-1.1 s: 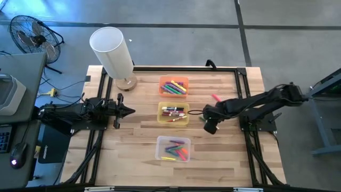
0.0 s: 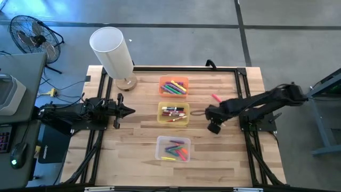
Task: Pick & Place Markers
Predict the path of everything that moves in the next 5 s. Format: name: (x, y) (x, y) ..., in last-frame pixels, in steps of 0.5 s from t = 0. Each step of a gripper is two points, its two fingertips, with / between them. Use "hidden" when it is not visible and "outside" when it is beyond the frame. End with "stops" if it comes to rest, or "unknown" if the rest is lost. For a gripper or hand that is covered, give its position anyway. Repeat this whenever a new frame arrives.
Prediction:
green and white marker: (215, 121) hidden (173, 116) stops
pink marker: (217, 98) (217, 98) (217, 98) (217, 98) (217, 98) (217, 98) (217, 98) (216, 98) (213, 94) (202, 98) hidden
robot's right gripper: (215, 122)/(215, 121) (202, 102)/(202, 101) (173, 114)/(173, 114) (173, 117)/(173, 115) (176, 102)/(176, 102) (211, 94)/(211, 94) (218, 99)/(219, 98) (217, 102)/(218, 101) (215, 98)/(215, 97) (203, 97)/(204, 96) (189, 130)/(189, 129)

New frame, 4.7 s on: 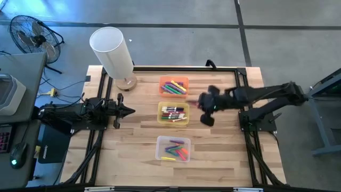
pink marker: (196, 103) hidden hidden (176, 154) stops
robot's right gripper: (199, 107)/(199, 106) (186, 143)/(186, 142) (181, 152)/(181, 149) (180, 143)/(180, 143) (202, 122)/(202, 122) (210, 121)/(210, 121) (213, 120)/(213, 120) (214, 119)/(214, 119) (213, 115)/(213, 115) stops

